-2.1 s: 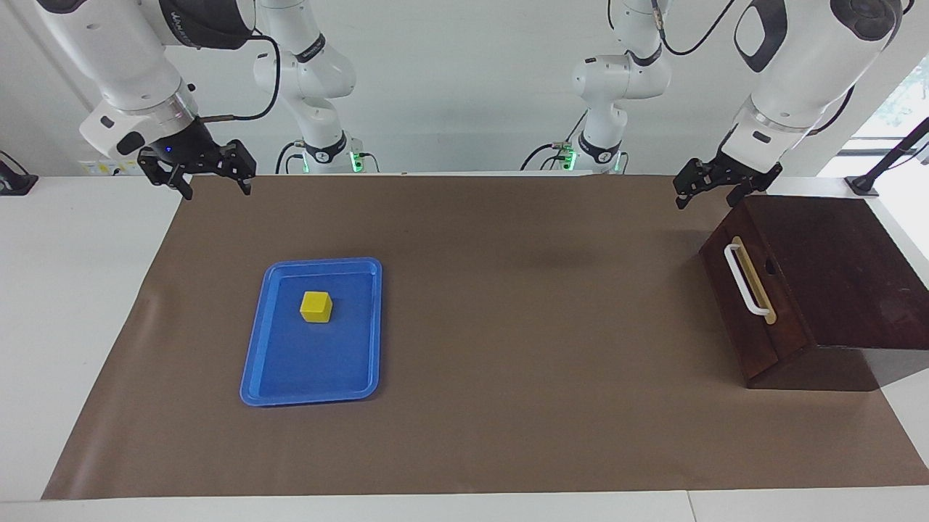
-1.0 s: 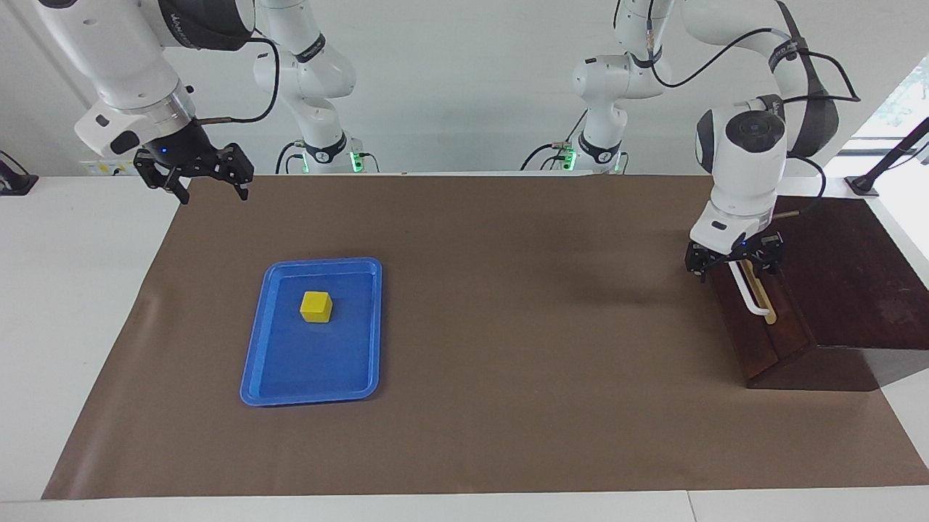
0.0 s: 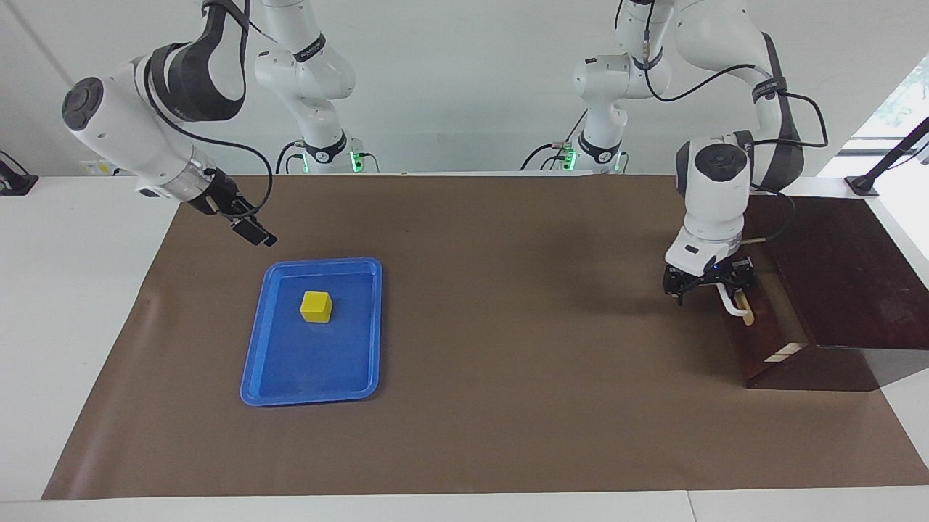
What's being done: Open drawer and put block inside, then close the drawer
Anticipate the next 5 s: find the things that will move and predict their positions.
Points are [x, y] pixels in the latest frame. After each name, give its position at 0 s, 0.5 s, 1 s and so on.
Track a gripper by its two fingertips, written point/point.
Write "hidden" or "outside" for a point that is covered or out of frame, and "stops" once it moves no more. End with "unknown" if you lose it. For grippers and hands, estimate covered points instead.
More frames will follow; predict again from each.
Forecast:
yellow block: [316, 306] [316, 306] [316, 306] [316, 306] [316, 306] [316, 306] [320, 304] [325, 301] [336, 293] [380, 270] [440, 251]
wooden drawer with white handle: [795, 280] [758, 281] stops
robot's left gripper: [682, 302]/[729, 297] [639, 299]/[684, 294] [647, 282]/[694, 273] [615, 251]/[643, 225] [562, 237]/[562, 202] [558, 252]/[547, 217] [552, 260]/[541, 224] stops
robot's right gripper: [255, 215]/[273, 242] [289, 247]/[292, 280] [298, 264]/[296, 299] [302, 280]/[300, 314] [307, 280]/[306, 314] [308, 282]/[307, 316] [309, 284]/[308, 315] [317, 291]/[317, 310] [320, 289]/[322, 308] [371, 262]/[376, 281] [429, 242]/[436, 262]

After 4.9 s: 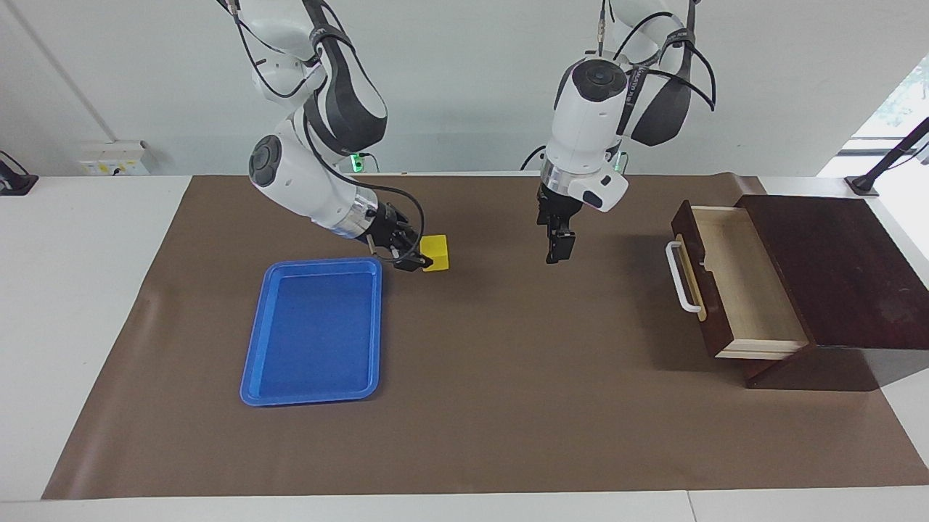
yellow block: [433, 252] [470, 244] [473, 244] [472, 244] [473, 244] [480, 245] [515, 244] [623, 218] [706, 218] [729, 228] [732, 244]
robot's left gripper: [553, 261]/[543, 226] [511, 261]/[506, 226] [496, 263]/[491, 228] [485, 258]/[481, 226] [482, 256]/[479, 237] [488, 256]/[485, 237] [514, 258]/[510, 238] [639, 229]/[632, 207] [734, 230]/[727, 208] [739, 242]/[732, 221] [751, 256]/[742, 236]
robot's right gripper: [421, 244]/[428, 264] [461, 234]/[469, 253] [461, 235]/[469, 254] [460, 235]/[468, 255] [460, 234]/[468, 254] [458, 230]/[468, 258] [445, 230]/[454, 265] [390, 232]/[401, 266] [323, 221]/[348, 245] [257, 212]/[297, 222] [200, 206]/[255, 201]

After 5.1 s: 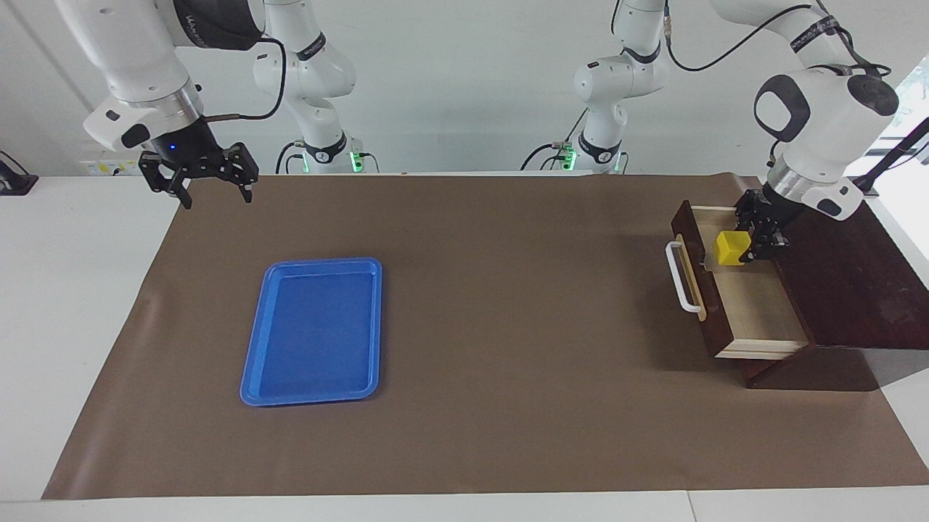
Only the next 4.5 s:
wooden drawer with white handle: [756, 281] [756, 281] [756, 281] [759, 281] [812, 280] stops
robot's left gripper: [745, 259]/[737, 240] [736, 265]/[728, 244] [734, 260]/[721, 225] [701, 286]/[692, 251] [764, 281]/[752, 248] [759, 263]/[753, 228] [686, 210]/[715, 184] [683, 217]/[724, 203] [685, 213]/[728, 203] [696, 213]/[738, 202]

